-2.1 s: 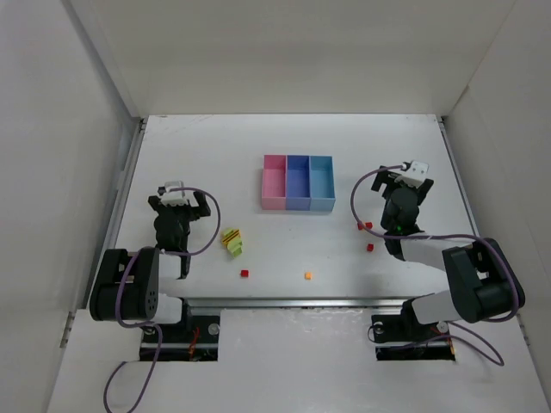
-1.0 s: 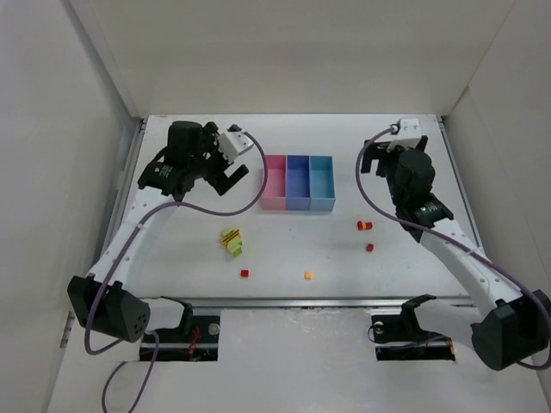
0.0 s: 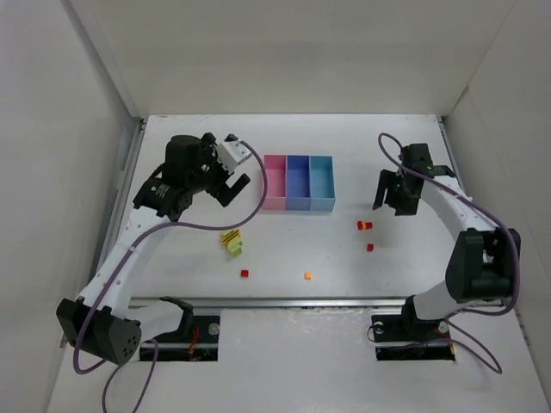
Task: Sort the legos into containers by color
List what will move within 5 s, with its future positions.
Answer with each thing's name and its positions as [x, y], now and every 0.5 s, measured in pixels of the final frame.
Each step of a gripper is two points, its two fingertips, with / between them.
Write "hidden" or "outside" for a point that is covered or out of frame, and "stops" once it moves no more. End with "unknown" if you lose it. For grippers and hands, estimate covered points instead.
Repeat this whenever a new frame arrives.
robot's left gripper: [217, 159]/[240, 187] [219, 163]/[241, 191] [218, 162]/[240, 190] [217, 168]/[240, 194] [205, 160]/[235, 178] [217, 167]/[242, 190] [225, 178]/[243, 206] [225, 178]/[243, 207] [220, 178]/[239, 207] stops
robot's right gripper: [374, 208]/[394, 214] [357, 239]/[377, 241] [366, 248]/[372, 249] [350, 233]/[354, 233] [318, 178]/[322, 178] [312, 182]/[332, 179] [335, 170]/[357, 171] [361, 213]/[379, 200] [366, 225]/[370, 204] [368, 238]/[369, 221] [366, 228]/[367, 213]

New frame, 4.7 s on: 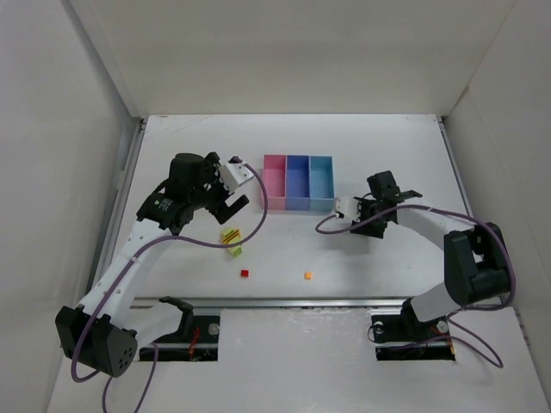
red lego brick: hidden hidden hidden hidden hidden [349, 176] [314, 171] [303, 172] hidden hidden hidden
robot's left gripper: [218, 176]/[237, 205] [216, 177]/[236, 205] [216, 176]/[235, 205] [216, 176]/[235, 205] [216, 176]/[235, 205] [222, 161]/[246, 187] [275, 143]/[294, 160] [292, 154]/[308, 167] [296, 160]/[306, 168] [297, 165]/[306, 171] [301, 169]/[305, 171]
robot's right gripper: [368, 233]/[369, 216] [366, 228]/[367, 214] [364, 222]/[364, 219] [362, 227]/[363, 217] [359, 221]/[360, 217] [356, 187]/[358, 183] [314, 176]/[316, 172] [303, 178]/[305, 174] stops

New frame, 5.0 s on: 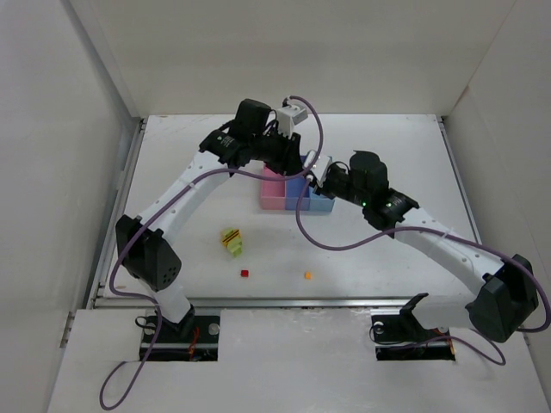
red lego brick: hidden hidden hidden hidden [297, 170] [292, 171] [285, 173] [281, 175] stops
orange lego brick: hidden hidden hidden hidden [300, 173] [295, 173] [288, 175] [284, 177] stops
red lego brick: hidden hidden hidden hidden hidden [325, 193] [324, 179] [324, 169] hidden hidden hidden
robot's left gripper: [301, 169]/[305, 171] [301, 169]/[304, 172] [300, 168]/[303, 171] [298, 167]/[301, 169] [297, 167]/[300, 169] [291, 169]/[294, 171] [283, 171]/[287, 174] [279, 172]/[283, 174] stops
robot's right gripper: [304, 176]/[306, 172] [307, 177]/[309, 173] [307, 177]/[309, 174] [315, 192]/[317, 188] [328, 185]/[330, 182] [323, 206]/[323, 201] [325, 170]/[327, 167] [323, 166]/[326, 163] [328, 163]/[331, 161] stops

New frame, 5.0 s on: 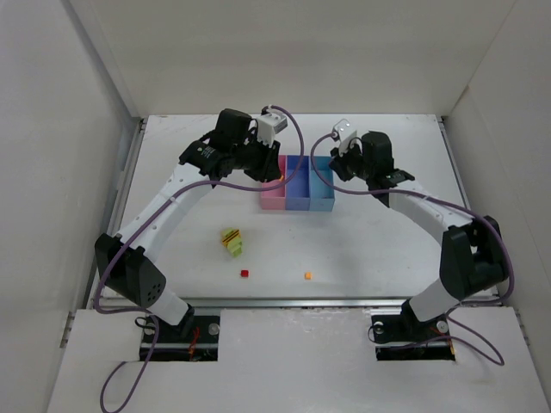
red lego brick: [279, 176] [279, 176] [282, 175] [289, 173] [297, 167] [297, 165] [297, 163] [296, 163] [293, 162] [286, 157] hidden
orange lego brick: [282, 177] [282, 177] [285, 177] [292, 176] [300, 169] [300, 168] [300, 166] [300, 165] [304, 175] [306, 178] hidden
robot's left gripper: [277, 173]/[281, 175] [277, 172]/[280, 175] [277, 172]/[280, 175] [292, 169]/[295, 171] [296, 163]/[299, 165] [297, 163]/[299, 164] [297, 163]/[300, 164] [296, 161]/[299, 162] [293, 163]/[296, 164] [281, 152]/[284, 153] [277, 150]/[280, 151]
robot's right gripper: [330, 164]/[332, 162] [325, 164]/[329, 161] [320, 167]/[328, 161] [296, 174]/[303, 158] [297, 177]/[305, 161] [296, 175]/[303, 163] [295, 169]/[300, 160] [294, 167]/[297, 162] [296, 171]/[299, 167] [314, 192]/[317, 188] [293, 176]/[295, 173]

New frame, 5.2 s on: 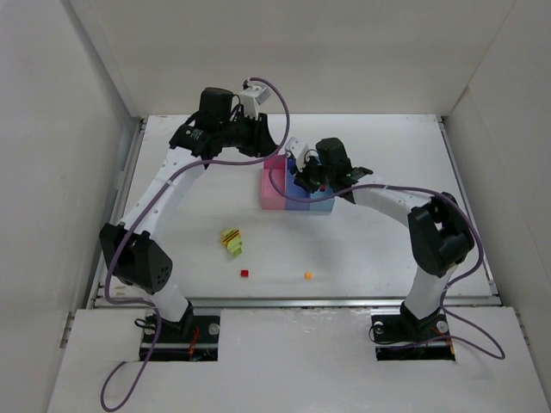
robot's left gripper: [275, 148]/[278, 149] [274, 148]/[277, 149] [284, 141]/[287, 143] [317, 171]/[321, 173] [317, 169]/[326, 176] [313, 164]/[326, 174] [249, 126]/[272, 136] [183, 126]/[216, 131] [184, 131]/[217, 135] [183, 132]/[216, 136] [180, 133]/[213, 137]
robot's right gripper: [294, 182]/[297, 178] [291, 184]/[307, 162] [342, 139]/[371, 127] [374, 129]/[407, 129] [378, 131]/[411, 133] [387, 121]/[423, 125] [309, 184]/[336, 171] [307, 269]/[328, 261] [304, 278]/[320, 273] [306, 274]/[311, 273] [289, 238]/[293, 236]

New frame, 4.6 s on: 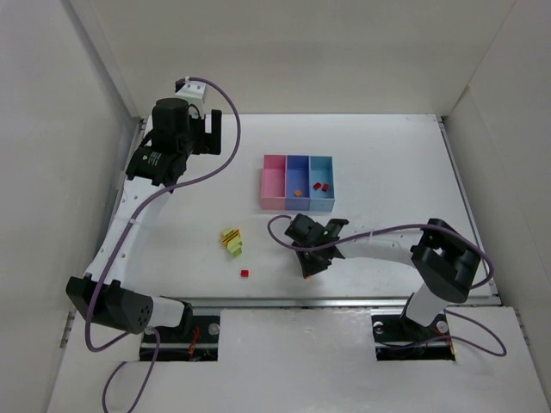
orange lego brick: [307, 275] hidden hidden hidden [298, 183] hidden hidden hidden hidden hidden hidden
robot's left gripper: [183, 132]/[216, 136] [178, 133]/[211, 137] [170, 136]/[205, 140] [168, 141]/[201, 144] [185, 151]/[213, 164] [212, 187]/[208, 219] [231, 210]/[215, 236] [237, 221]/[222, 240] [237, 225]/[227, 237] [234, 230]/[228, 237] [236, 234]/[231, 242]
robot's right gripper: [306, 275]/[310, 273] [280, 217]/[285, 215] [307, 173]/[311, 172] [297, 173]/[309, 169] [291, 163]/[313, 156] [289, 184]/[312, 172] [290, 195]/[311, 182] [289, 194]/[310, 180] [289, 194]/[310, 180] [289, 195]/[310, 181] [291, 199]/[311, 185]

